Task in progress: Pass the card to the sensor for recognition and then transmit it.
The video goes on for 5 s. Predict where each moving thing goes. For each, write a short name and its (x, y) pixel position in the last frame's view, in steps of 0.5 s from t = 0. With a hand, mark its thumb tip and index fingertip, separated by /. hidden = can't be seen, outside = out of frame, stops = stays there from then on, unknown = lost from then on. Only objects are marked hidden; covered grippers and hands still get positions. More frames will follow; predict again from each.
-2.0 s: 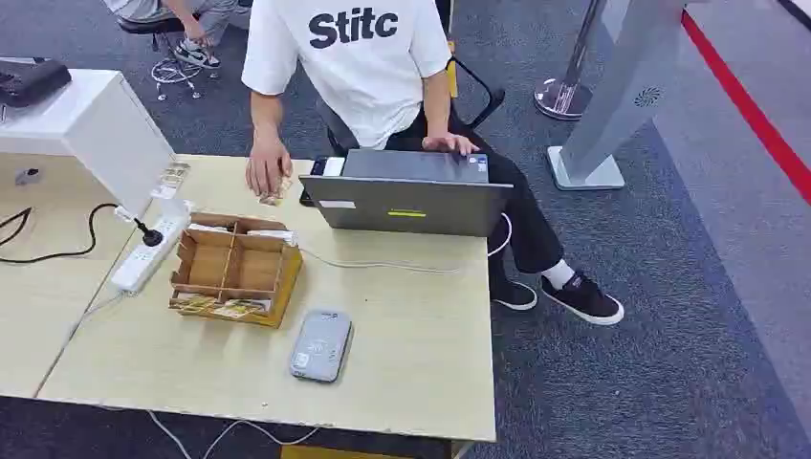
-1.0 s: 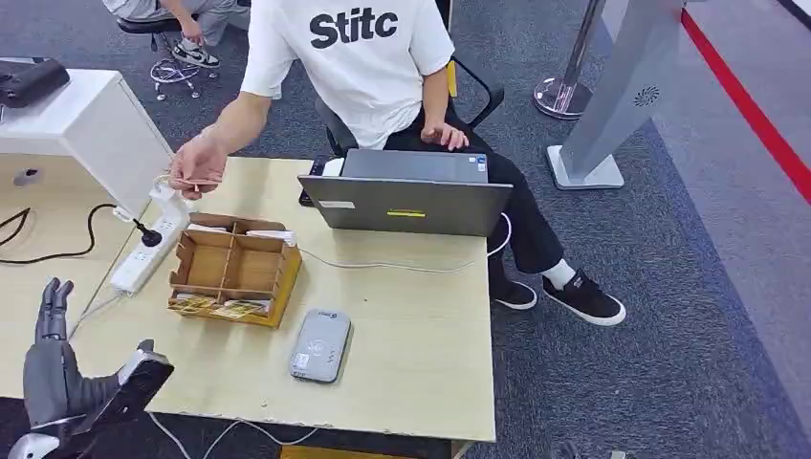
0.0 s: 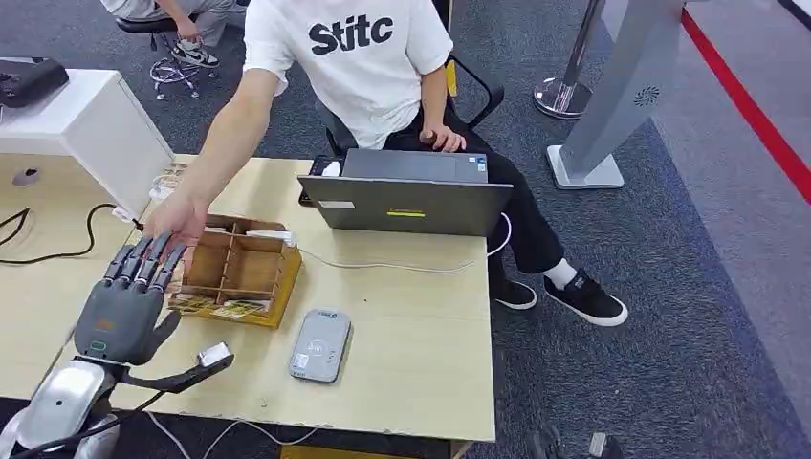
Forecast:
beige printed card: (171, 270) (179, 289) (188, 290) (227, 308) (285, 331) (294, 338) (302, 345) (297, 340) (234, 286) (182, 242) (175, 242)
grey card reader: (321, 345) (321, 345) (321, 345) (321, 345) (321, 345) (314, 350) (307, 355) (302, 359) stops
left robot hand: (176, 313)/(182, 245) (185, 301)/(185, 275) (194, 297)/(196, 279) (234, 314)/(238, 297) (290, 337)/(295, 318) (299, 344)/(304, 325) (307, 351)/(313, 332) (301, 346)/(306, 327) (236, 292)/(233, 275) (182, 250)/(174, 233) (175, 249)/(167, 232)
right robot hand: (536, 441)/(549, 425) (537, 441)/(550, 425) (535, 441)/(547, 425) (532, 441)/(545, 425) (527, 437)/(542, 421) (524, 436)/(540, 420) stops
human hand on the left: (158, 256)/(189, 262) (161, 272)/(189, 284) (151, 271)/(177, 280) (189, 191)/(165, 185) (213, 208)/(196, 213) (221, 210)/(208, 218) (230, 212)/(219, 222) (234, 213)/(222, 225) (216, 207)/(195, 224) (196, 208)/(174, 227) (160, 232)/(185, 246)

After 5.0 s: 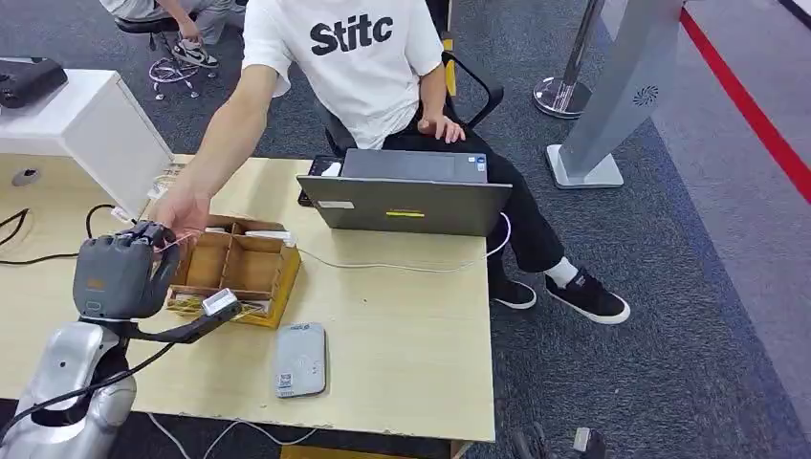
beige printed card: (175, 242) (197, 221) (218, 201) (239, 185) (254, 189) (269, 194) stops
yellow printed card: (236, 308) hidden hidden hidden hidden (236, 308) (236, 308) (236, 308) (230, 302) (228, 278) (232, 253)
left robot hand: (175, 249)/(167, 232) (210, 282)/(212, 249) (245, 316)/(256, 266) (270, 343)/(287, 278) (250, 339)/(266, 274) (231, 336)/(245, 270) (231, 334)/(246, 269) (233, 325)/(239, 287) (230, 308)/(233, 293) (228, 285)/(228, 269) (218, 273)/(199, 250)
human hand on the left: (160, 232)/(185, 246) (184, 211)/(195, 222) (209, 189)/(206, 197) (230, 174)/(216, 179) (238, 180)/(224, 188) (246, 186)/(232, 197) (245, 186)/(231, 196) (245, 185)/(231, 195) (241, 177)/(232, 188) (227, 199)/(233, 208) (221, 238)/(238, 248)
human hand on the right: (421, 128)/(437, 138) (417, 134)/(432, 147) (413, 141)/(426, 155) (410, 146)/(421, 163) (406, 146)/(418, 166) (402, 147)/(414, 169) (412, 141)/(424, 154) (417, 136)/(428, 144) stops

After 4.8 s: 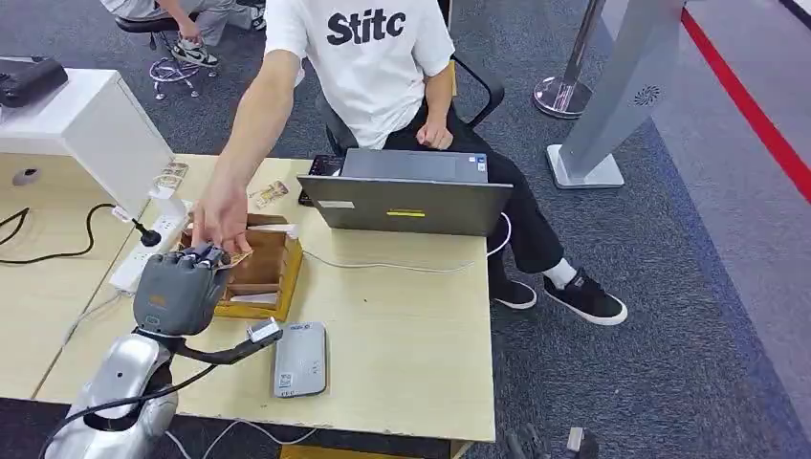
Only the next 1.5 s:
yellow printed card: (228, 264) (237, 238) (246, 212) (253, 191)
left robot hand: (226, 271)/(223, 255) (207, 275)/(162, 242) (188, 279)/(102, 229) (172, 282)/(53, 219)
right robot hand: (511, 437)/(528, 425) (514, 444)/(531, 431) (518, 450)/(533, 437) (521, 455)/(535, 441)
human hand on the left: (217, 247)/(239, 256) (227, 224)/(237, 235) (237, 201)/(234, 214) (245, 183)/(232, 197)

